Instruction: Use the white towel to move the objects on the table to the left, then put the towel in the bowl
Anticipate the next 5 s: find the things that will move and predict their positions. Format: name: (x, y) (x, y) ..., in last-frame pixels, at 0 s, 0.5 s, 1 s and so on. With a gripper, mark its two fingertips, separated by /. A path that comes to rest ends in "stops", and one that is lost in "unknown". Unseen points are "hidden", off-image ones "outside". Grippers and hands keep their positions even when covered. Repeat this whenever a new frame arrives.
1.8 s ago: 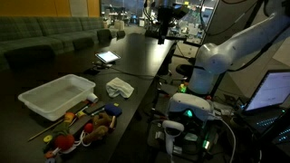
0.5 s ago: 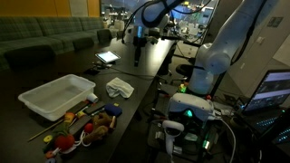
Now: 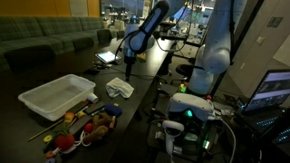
white towel: (120, 88) (120, 88) (120, 88) (120, 89) (122, 89) (124, 90) (127, 97) (130, 106) (129, 109) (123, 107) (121, 114)
blue sponge: (113, 110) (113, 110) (113, 110) (113, 110) (113, 110) (113, 110) (113, 110) (112, 110) (109, 107) (104, 104) (101, 106)
small wooden block: (113, 122) (113, 122) (113, 122) (113, 122) (113, 122) (113, 122) (113, 122) (113, 122) (113, 122) (112, 124) (111, 128)
gripper: (129, 74)/(128, 80) (124, 80)/(122, 86) (123, 83)/(119, 89) (123, 84)/(119, 89) (123, 88)/(119, 93) (124, 91)/(122, 93) (134, 97)/(133, 97) (137, 108)/(137, 109) (131, 111)/(131, 112) (124, 105)/(124, 106) (120, 113)/(120, 114)

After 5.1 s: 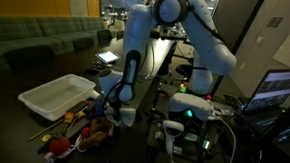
white towel: (121, 115) (113, 126) (106, 136) (98, 146) (88, 149) (92, 138) (108, 118) (117, 102) (115, 93) (111, 91) (106, 95)
blue sponge: (100, 107) (92, 116) (84, 125) (76, 133) (68, 136) stops
brown plush toy: (95, 133) (86, 140) (77, 148) (67, 154) (59, 157) stops
red plush radish with green leaves: (58, 143) (45, 147) (32, 152) (19, 156) (10, 158) stops
small wooden block: (111, 129) (105, 140) (100, 150) (93, 158) (89, 159) (89, 158) (90, 156) stops
gripper: (120, 116)/(120, 117) (117, 123)/(117, 125) (111, 132)/(110, 133) (97, 146)/(96, 147) (84, 150)/(83, 152) (87, 140)/(86, 141) (109, 116)/(109, 117) (120, 96)/(120, 96) (117, 88)/(116, 89) (112, 90)/(111, 90) (106, 93)/(106, 94)

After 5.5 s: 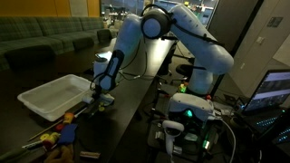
white towel: (100, 99) (97, 106) (89, 116) (78, 127) (69, 137) (73, 124) (78, 112) (93, 105) (113, 107) (122, 115) (118, 131)
translucent plastic tub: (56, 96) (45, 100) (37, 102) (34, 103) stops
small white cup: (88, 99) (79, 106) (67, 116) (53, 128) (40, 138) (39, 138) stops
yellow dough pot with orange lid: (68, 119) (59, 121) (50, 125) (45, 127) (48, 126) stops
blue sponge: (68, 134) (66, 135) (64, 139) (62, 147) (57, 157) stops
thin wooden stick: (47, 129) (35, 136) (23, 140) (16, 141) stops
grey board eraser: (92, 107) (84, 116) (80, 126) (82, 138) (80, 146) stops
yellow disc: (101, 109) (100, 115) (100, 123) (101, 128) stops
gripper: (100, 99)/(99, 99) (94, 106)/(93, 107) (86, 116)/(85, 117) (76, 132)/(75, 133) (69, 140)/(67, 142) (66, 124)/(65, 125) (70, 107)/(69, 108) (94, 99)/(94, 100) (115, 102)/(114, 103) (123, 113)/(122, 114) (118, 131)/(117, 132)

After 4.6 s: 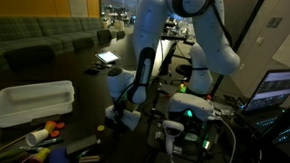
white towel: (123, 118) (116, 134) (103, 151) (94, 161) hidden hidden (47, 158) (61, 142) (78, 126) (84, 118) (79, 121)
blue sponge: (58, 156) (57, 156) (50, 157) (42, 158) hidden hidden hidden hidden (34, 161) stops
grey board eraser: (82, 145) (81, 146) (71, 150) (61, 153) hidden hidden hidden hidden hidden hidden hidden
yellow disc: (101, 128) (100, 129) hidden hidden hidden (71, 153) (72, 153) hidden (72, 153) stops
gripper: (123, 116)/(122, 117) (116, 134)/(115, 136) (100, 150)/(99, 151) outside outside outside outside (63, 141)/(61, 142) (81, 119)/(80, 120) (86, 112)/(85, 113) (79, 116)/(78, 118)

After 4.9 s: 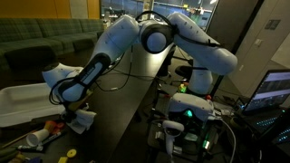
white towel: (80, 120) (73, 122) (61, 130) (45, 146) (36, 132) (27, 118) (24, 95) (41, 79) (47, 82) (50, 91) (51, 95)
translucent plastic tub: (34, 103) (28, 102) stops
small white cup: (38, 137) (36, 137) (24, 139) (5, 148) stops
yellow dough pot with orange lid: (50, 127) (47, 127) (39, 130) hidden hidden (20, 141) stops
gripper: (80, 116)/(79, 117) (73, 118)/(72, 119) (59, 127)/(57, 128) (42, 144)/(39, 146) (33, 136)/(31, 138) (28, 111)/(26, 112) (26, 87)/(24, 88) (40, 71)/(38, 71) (46, 75)/(45, 76) (52, 75)/(45, 78) (52, 65)/(36, 69)

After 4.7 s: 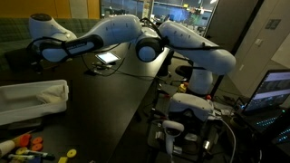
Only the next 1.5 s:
gripper: (53, 70)/(42, 74) (49, 61)/(31, 65) (60, 52)/(43, 55) (79, 43)/(64, 44)

